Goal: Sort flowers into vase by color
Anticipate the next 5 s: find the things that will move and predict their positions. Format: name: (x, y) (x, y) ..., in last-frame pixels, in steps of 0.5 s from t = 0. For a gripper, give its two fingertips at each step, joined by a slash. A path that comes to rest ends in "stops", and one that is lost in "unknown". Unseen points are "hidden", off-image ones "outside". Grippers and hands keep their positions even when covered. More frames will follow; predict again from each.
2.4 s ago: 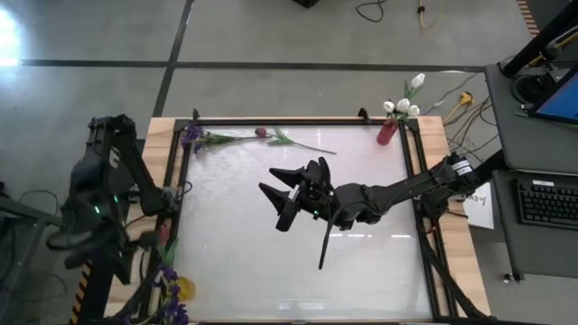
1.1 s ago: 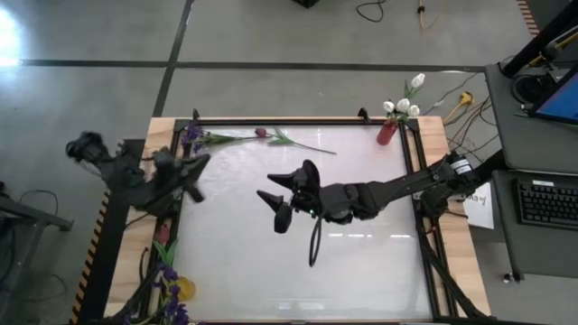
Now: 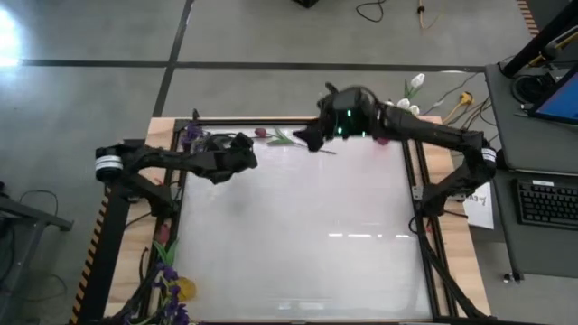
purple iris stem: (210, 139) (210, 139) (210, 139) (210, 141) (236, 134) (276, 125) (270, 170) (256, 214) (210, 249) (165, 283) (138, 305)
robot's left gripper: (235, 149)/(240, 143) (228, 144)/(232, 136) (225, 147)/(227, 135) (223, 153)/(225, 144) (229, 149)/(229, 148) (271, 139)/(271, 139) (277, 162)/(277, 162) (250, 212)/(250, 212) (206, 255)/(206, 255) (166, 280)/(166, 280) (147, 290)/(147, 290)
robot's right gripper: (293, 135)/(305, 126) (306, 130)/(313, 121) (314, 134)/(320, 122) (313, 135)/(319, 124) (316, 136)/(319, 124) (330, 138)/(329, 122) (326, 133)/(328, 116) (317, 137)/(322, 123) (287, 157)/(293, 144) (275, 156)/(288, 149) (272, 161)/(285, 156)

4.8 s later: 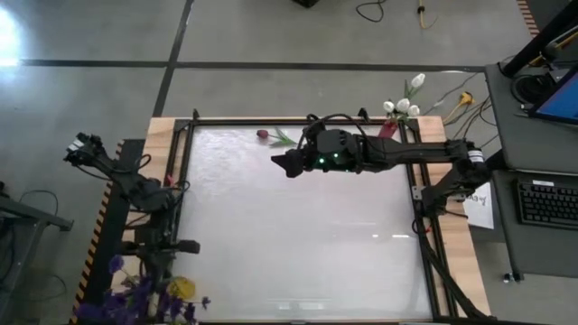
purple iris stem: (138, 304) (137, 305) (135, 305) (139, 306) (143, 306) (146, 305) (149, 304) (151, 304) stops
robot's left gripper: (152, 289)/(152, 289) (151, 293)/(151, 293) (146, 295)/(146, 295) (149, 299)/(149, 299) (156, 298)/(156, 298) (159, 296)/(159, 296) (160, 296)/(160, 296) (164, 296)/(164, 296) stops

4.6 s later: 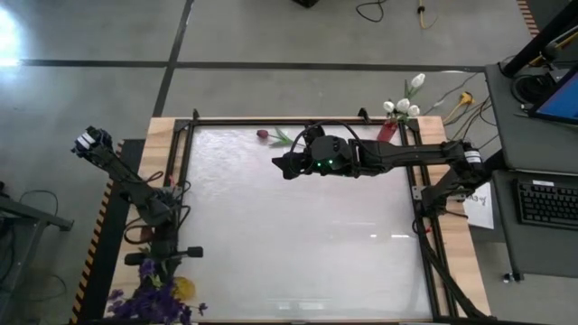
robot's left gripper: (165, 293)/(165, 293) (167, 292)/(165, 293) (172, 290)/(162, 292) (169, 290)/(169, 290) (176, 288)/(170, 290) (175, 283)/(161, 287) (178, 269)/(164, 277) (199, 231)/(190, 244) (214, 189)/(215, 199) (203, 154)/(206, 161) (206, 152)/(212, 158)
robot's right gripper: (273, 160)/(287, 157) (273, 160)/(287, 157) (273, 160)/(287, 157) (273, 160)/(287, 157) (273, 160)/(287, 157) (273, 160)/(287, 156) (273, 162)/(287, 156) (286, 171)/(302, 162) (304, 175)/(317, 162) (304, 155)/(312, 142) (292, 157)/(298, 146)

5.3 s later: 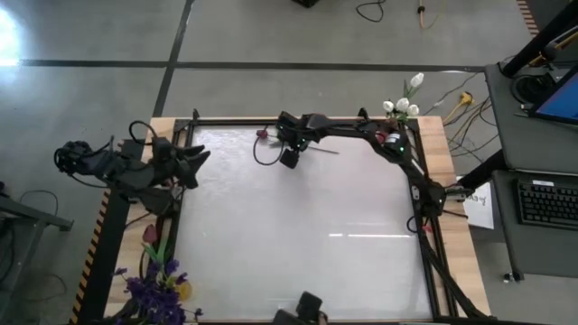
red tulip: (288, 141) (288, 141) (288, 139) (288, 137) (280, 135) (261, 135) (246, 149) (231, 163) (223, 173) (217, 185) (184, 225)
robot's left gripper: (206, 147)/(211, 152) (206, 149)/(211, 154) (204, 150)/(209, 155) (206, 153)/(211, 158) (207, 154)/(212, 159) (208, 148)/(213, 158) (237, 151)/(243, 166) (247, 160)/(249, 178) (244, 175)/(244, 182) (241, 188)/(241, 188) (198, 234)/(198, 234)
robot's right gripper: (289, 155)/(294, 146) (289, 155)/(293, 148) (288, 144)/(293, 137) (297, 139)/(302, 133) (295, 143)/(295, 143) (267, 140)/(267, 140) (257, 153)/(257, 153) (251, 178)/(251, 178) (249, 184)/(249, 184) (254, 210)/(254, 196) (263, 232)/(267, 209)

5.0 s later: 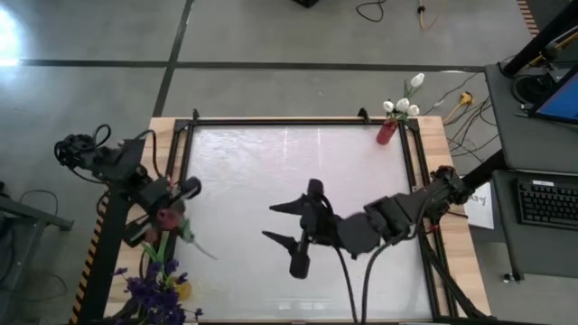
red tulip: (181, 228) (147, 256) (149, 257) (137, 258) (142, 267) (145, 271) (149, 271) (151, 270) (153, 270) stops
robot's left gripper: (195, 237)/(195, 237) (153, 267)/(153, 267) (157, 259)/(157, 259) (140, 265)/(140, 265) (143, 279)/(143, 279) (147, 280)/(147, 280) (151, 281)/(151, 281) (159, 284)/(159, 284) (159, 284)/(159, 284) (161, 276)/(151, 281) (162, 268)/(149, 276)
robot's right gripper: (263, 230)/(268, 208) (262, 224)/(273, 208) (254, 226)/(266, 212) (257, 220)/(269, 205) (258, 217)/(270, 203) (257, 211)/(269, 198) (256, 205)/(268, 193) (256, 204)/(268, 192) (255, 200)/(268, 188) (253, 203)/(269, 188) (253, 208)/(269, 192)

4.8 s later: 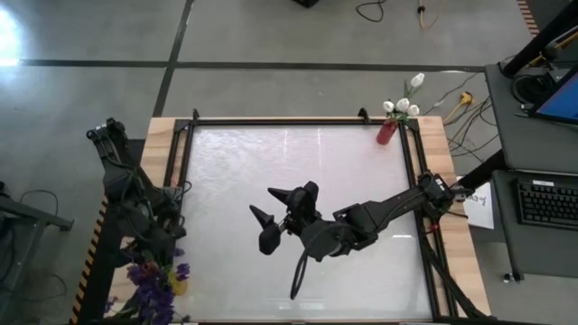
robot's left gripper: (164, 271)/(151, 279) (161, 260)/(147, 269) (177, 217)/(167, 230) (191, 203)/(189, 206) (228, 202)/(228, 202) (231, 182)/(231, 182) (239, 178)/(239, 178) (239, 176)/(239, 176) (247, 178)/(247, 178) (248, 183)/(248, 183) (239, 181)/(239, 181)
robot's right gripper: (252, 205)/(268, 190) (255, 215)/(270, 198) (254, 231)/(266, 214) (251, 206)/(257, 193) (241, 179)/(242, 174) (261, 160)/(261, 159) (307, 155)/(307, 154) (355, 162)/(355, 161) (371, 169)/(371, 169) (381, 175)/(380, 174) (372, 184)/(372, 184)

